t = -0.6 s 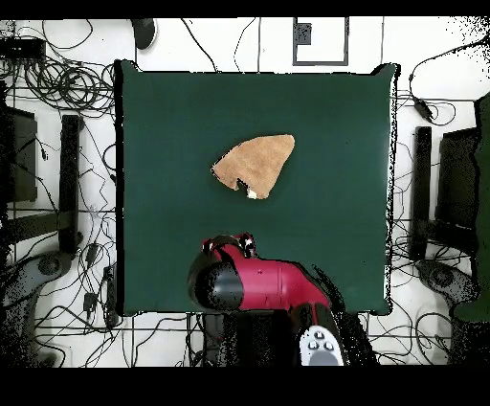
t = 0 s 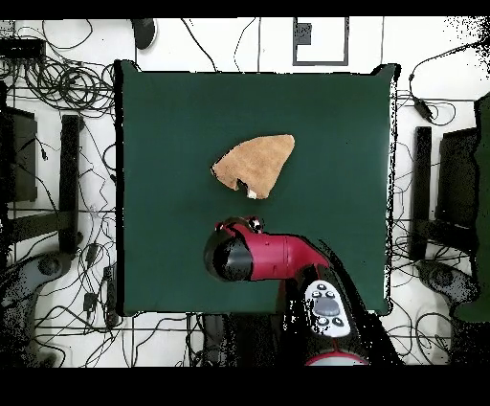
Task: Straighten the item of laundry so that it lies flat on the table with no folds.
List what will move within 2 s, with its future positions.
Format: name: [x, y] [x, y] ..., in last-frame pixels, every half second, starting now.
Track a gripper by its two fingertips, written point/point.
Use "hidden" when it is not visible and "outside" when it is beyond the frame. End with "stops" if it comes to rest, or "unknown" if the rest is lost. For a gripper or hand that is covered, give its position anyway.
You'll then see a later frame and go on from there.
gripper: [238, 220]/[253, 217] [251, 205]/[266, 202] [255, 199]/[270, 197] [248, 188]/[263, 184] [247, 178]/[262, 175]

